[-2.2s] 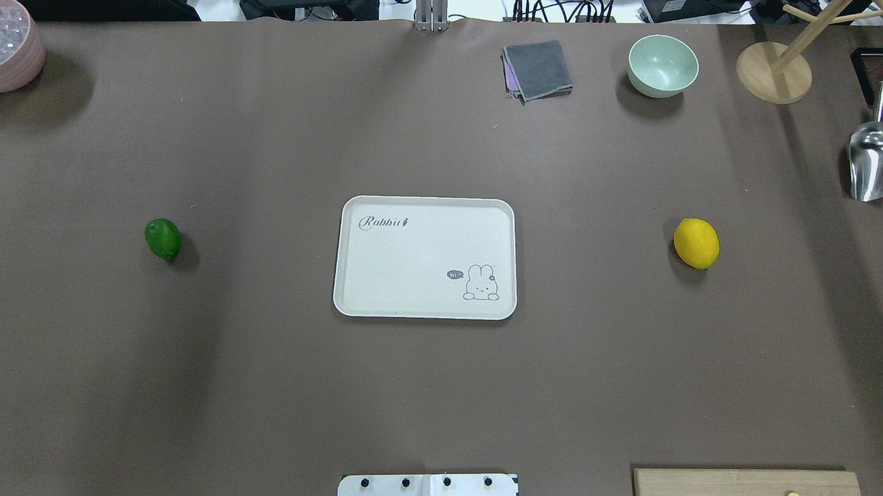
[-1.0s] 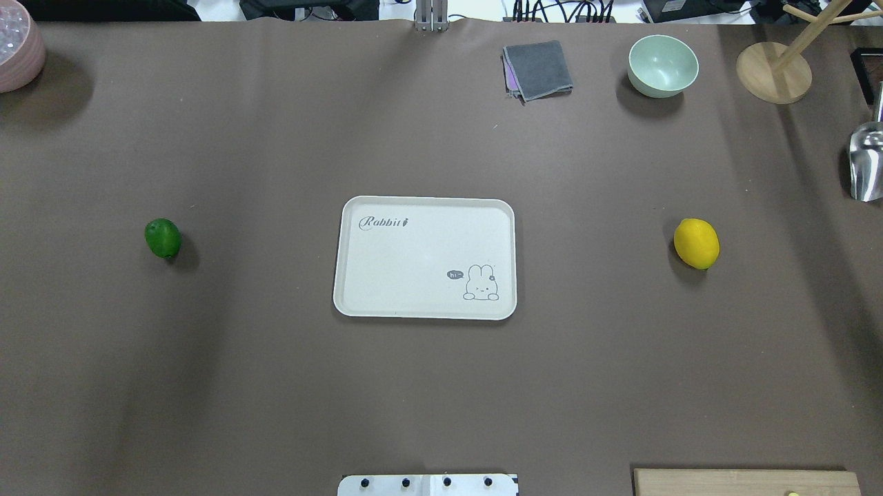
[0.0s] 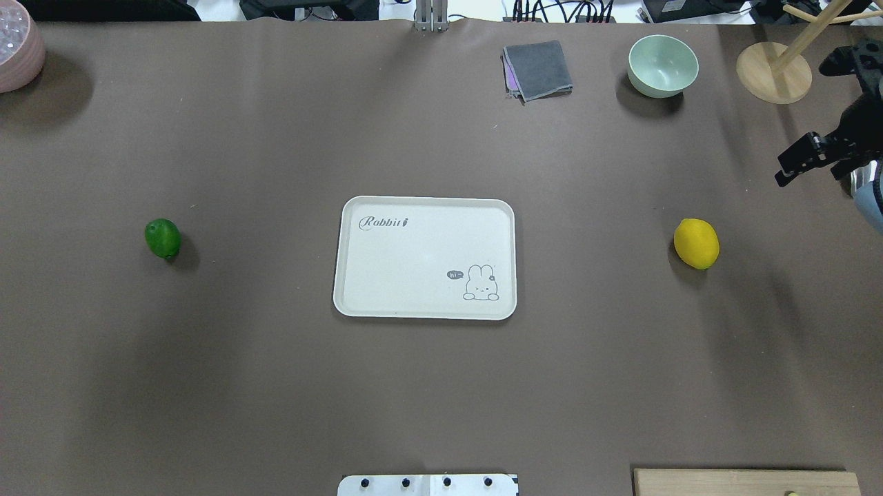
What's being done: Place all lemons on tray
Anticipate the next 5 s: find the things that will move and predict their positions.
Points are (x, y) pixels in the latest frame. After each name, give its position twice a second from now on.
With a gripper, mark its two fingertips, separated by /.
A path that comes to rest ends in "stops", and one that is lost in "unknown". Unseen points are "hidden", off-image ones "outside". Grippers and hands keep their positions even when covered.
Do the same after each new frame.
yellow lemon: (697, 244) (697, 244) (697, 244) (697, 244) (697, 244) (697, 244) (693, 240) (653, 223) (580, 223) (524, 240) (501, 233)
green lemon: (163, 238) (163, 238) (163, 238) (163, 238) (163, 238) (163, 238) (163, 238) (162, 238) (160, 237) (161, 230) (141, 204)
robot's left gripper: outside outside/(14, 167) (47, 181)/(112, 171) (93, 208)/(156, 201) (88, 225)/(146, 220) (102, 235)/(156, 230) (122, 245)/(173, 239) (129, 249)/(175, 244) (147, 249)/(169, 247) (148, 245)/(170, 243) (127, 219)/(150, 216)
robot's right gripper: (780, 182)/(832, 175) (727, 193)/(775, 183) (694, 213)/(739, 200) (682, 231)/(726, 218) (678, 242)/(721, 228) (677, 247)/(712, 236) (677, 241)/(706, 231) (639, 219)/(667, 206) (564, 233)/(587, 213) (512, 252)/(529, 228) (490, 246)/(505, 221)

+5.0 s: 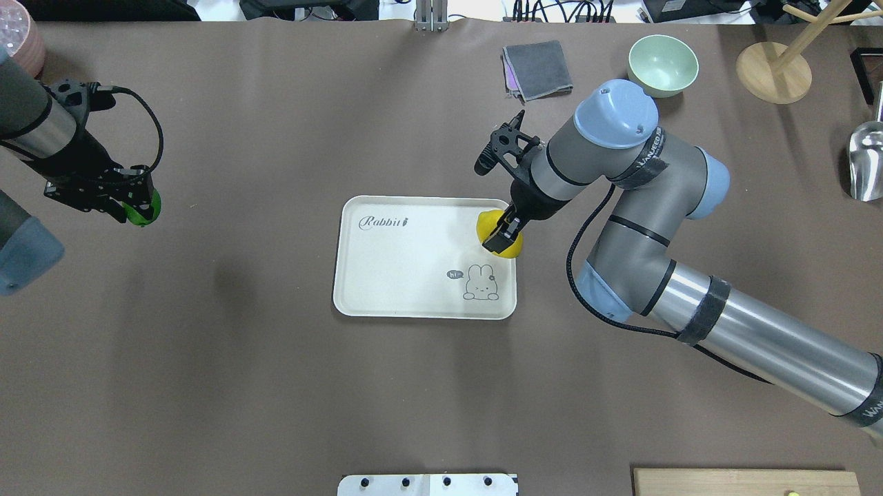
yellow lemon: (501, 233) (490, 240) (477, 238) stops
green lemon: (141, 204) (140, 177) (166, 144) (272, 182) (368, 216) (378, 228) (387, 239) stops
robot's left gripper: (127, 219)/(150, 216) (119, 181)/(145, 177) (161, 157)/(188, 152) (283, 191)/(309, 185) (360, 230)/(383, 223) (375, 244)/(396, 238) (377, 247)/(396, 242) (368, 246)/(405, 236) (300, 208)/(353, 195) (180, 189)/(238, 182) (68, 192)/(127, 192)
robot's right gripper: (490, 246)/(505, 221) (481, 251)/(498, 222) (514, 199)/(539, 168) (603, 167)/(634, 142) (723, 208)/(759, 186) (837, 209)/outside outside outside outside outside outside

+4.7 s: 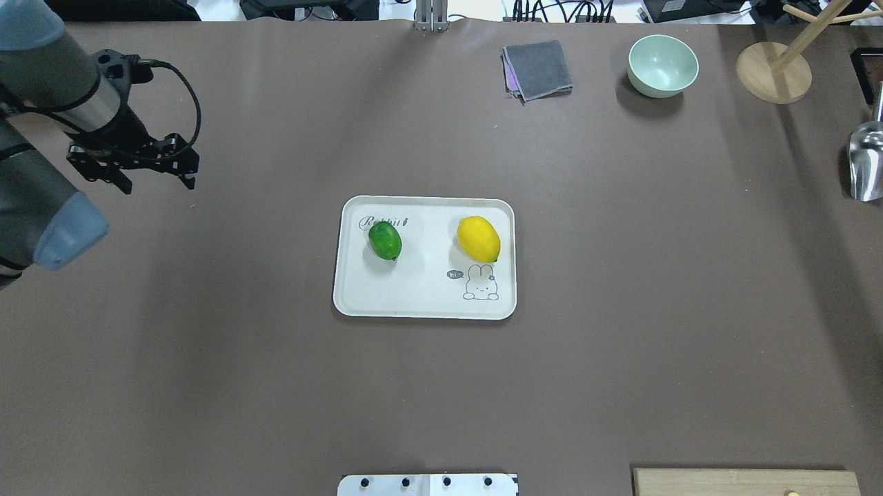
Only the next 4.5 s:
robot's left gripper: (131, 189)/(189, 185) (16, 200)/(75, 203) outside outside outside outside outside outside outside outside

